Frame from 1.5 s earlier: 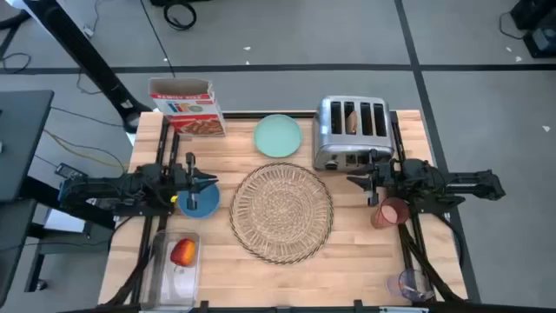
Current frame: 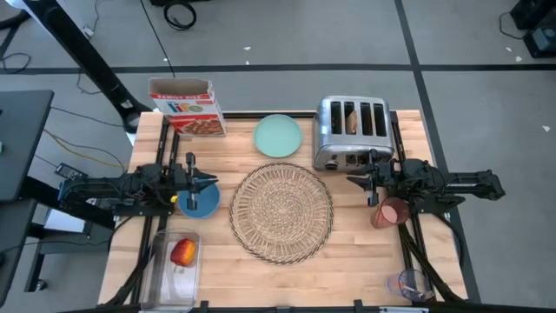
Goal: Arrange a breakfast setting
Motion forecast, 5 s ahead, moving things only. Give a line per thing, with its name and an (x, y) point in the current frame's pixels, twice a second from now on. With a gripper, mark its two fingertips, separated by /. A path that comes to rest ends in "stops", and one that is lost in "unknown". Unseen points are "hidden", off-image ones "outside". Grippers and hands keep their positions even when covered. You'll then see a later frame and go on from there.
robot's left gripper: (218, 177)/(218, 180) (218, 177)/(218, 180) (218, 177)/(218, 180) (218, 177)/(218, 180) (218, 177)/(218, 180) (218, 177)/(218, 180) (218, 177)/(218, 180) (218, 177)/(218, 180) (218, 176)/(218, 179) (203, 163)/(203, 167) (201, 163)/(201, 166)
robot's right gripper: (345, 176)/(345, 172) (345, 176)/(345, 172) (345, 175)/(345, 171) (346, 171)/(346, 168) (352, 163)/(352, 160) (330, 165)/(330, 161) (285, 170)/(287, 163) (272, 159)/(274, 149) (272, 162)/(273, 153) (272, 158)/(273, 155) (268, 152)/(268, 152)

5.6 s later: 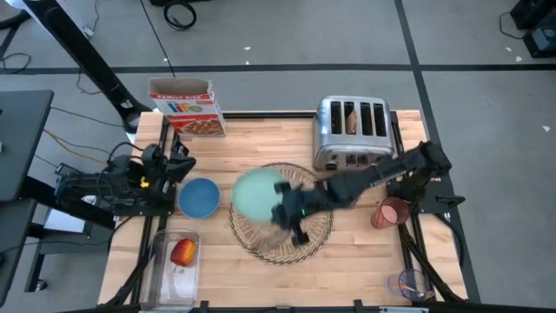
mint green plate: (260, 195) (260, 216) (260, 237) stops
blue bowl: (199, 198) (199, 198) (199, 198) (199, 198) (199, 198) (199, 198) (199, 198) (199, 198) (204, 194) (227, 180) (288, 183)
robot's left gripper: (199, 160)/(198, 163) (214, 183)/(213, 186) (219, 188)/(217, 191) (222, 191)/(221, 193) (220, 189)/(221, 191) (212, 205)/(214, 206) (209, 204)/(216, 209) (211, 207)/(219, 212) (213, 212)/(213, 212) (232, 203)/(232, 203) (280, 203)/(280, 203)
robot's right gripper: (271, 223)/(271, 223) (276, 254)/(276, 254) (277, 254)/(277, 254) (279, 257)/(277, 254) (281, 238)/(276, 227) (282, 209)/(282, 197) (281, 206)/(281, 194) (282, 207)/(281, 195) (293, 191)/(293, 178) (314, 184)/(313, 171) (328, 194)/(328, 182)

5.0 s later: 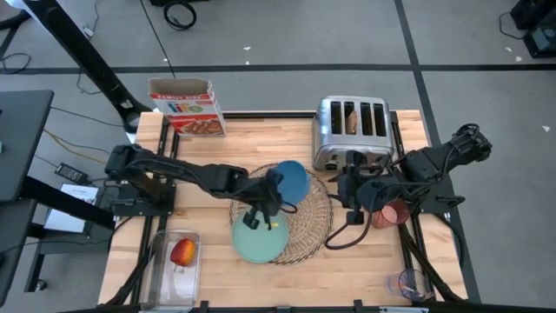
blue bowl: (288, 183) (294, 191) (292, 195) stops
robot's left gripper: (280, 203)/(280, 203) (284, 207)/(284, 207) (284, 211)/(283, 212) (281, 209)/(280, 210) (278, 206)/(276, 210) (268, 197)/(268, 204) (272, 211)/(269, 218) (273, 236)/(270, 245) (267, 246)/(264, 254) (261, 244)/(257, 252) (252, 237)/(246, 246)
robot's right gripper: (328, 194)/(328, 182) (329, 199)/(330, 187) (321, 207)/(322, 195) (314, 220)/(314, 208) (315, 216)/(316, 203) (313, 205)/(317, 190) (357, 204)/(363, 192) (373, 220)/(383, 210) (380, 223)/(391, 216) (376, 220)/(382, 216) (382, 213)/(382, 213)

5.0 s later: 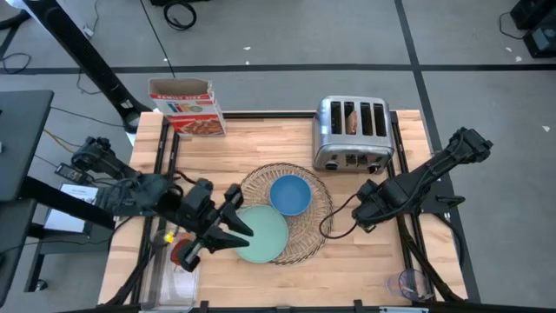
robot's left gripper: (252, 237)/(246, 246) (246, 234)/(241, 243) (254, 227)/(249, 236) (262, 214)/(258, 223) (264, 208)/(261, 216) (262, 212)/(258, 221) (260, 214)/(255, 222) (261, 216)/(257, 225) (263, 219)/(261, 227) (262, 220)/(260, 227) (242, 192)/(245, 197)
robot's right gripper: (382, 213)/(382, 213) (371, 204)/(371, 203) (356, 201)/(356, 201) (356, 195)/(356, 195) (351, 191)/(351, 190) (352, 192)/(351, 191) (349, 192)/(347, 188) (350, 195)/(347, 188) (347, 194)/(345, 187) stops

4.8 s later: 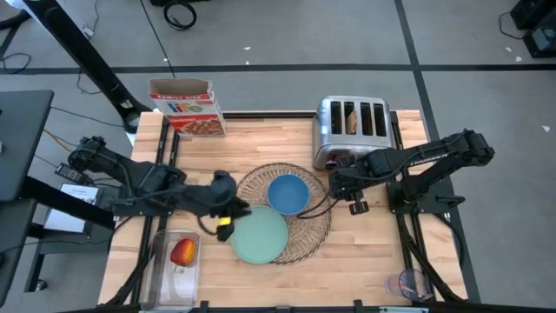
mint green plate: (259, 235) (259, 235) (259, 235) (260, 236) (264, 244) (266, 249) (265, 252) (263, 254) (262, 257) (261, 260) (260, 262)
blue bowl: (288, 194) (288, 194) (288, 194) (288, 195) (290, 201) (288, 203) (288, 207) (289, 211) (291, 214) (292, 218) (290, 219)
round wicker placemat: (280, 213) (280, 213) (280, 213) (280, 214) (283, 221) (282, 224) (282, 227) (282, 230) (282, 233) (282, 236) (281, 238)
robot's left gripper: (250, 205)/(252, 211) (246, 184)/(250, 188) (247, 182)/(250, 186) (248, 194)/(252, 197) (248, 206)/(251, 210) (246, 217)/(248, 221) (246, 218)/(247, 222) (248, 217)/(249, 222) (245, 206)/(247, 210) (240, 212)/(241, 217) (241, 204)/(243, 209)
robot's right gripper: (342, 194)/(341, 187) (343, 194)/(341, 185) (352, 204)/(350, 194) (350, 202)/(348, 191) (338, 222)/(335, 211) (333, 239)/(331, 228) (320, 251)/(322, 241) (322, 262)/(324, 253) (320, 261)/(322, 252) (319, 267)/(320, 259) (324, 252)/(324, 242)

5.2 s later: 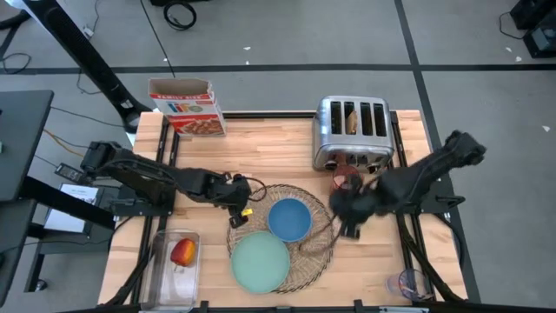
translucent red cup: (344, 183) (337, 179) (330, 175) (323, 171) (320, 172) stops
robot's left gripper: (244, 201)/(245, 205) (262, 202)/(263, 207) (261, 196)/(263, 201) (258, 187)/(260, 191) (256, 187)/(258, 191) (253, 186)/(255, 190) (251, 207)/(252, 211) (203, 276)/(204, 279) (171, 281)/(174, 285) (171, 268)/(179, 273) (172, 269)/(180, 272)
robot's right gripper: (337, 214)/(338, 205) (344, 193)/(345, 185) (341, 192)/(341, 191) (325, 182)/(325, 182) (320, 186)/(320, 186) (318, 182)/(317, 177) (313, 183)/(313, 172) (309, 195)/(309, 184) (304, 194)/(306, 183) stops

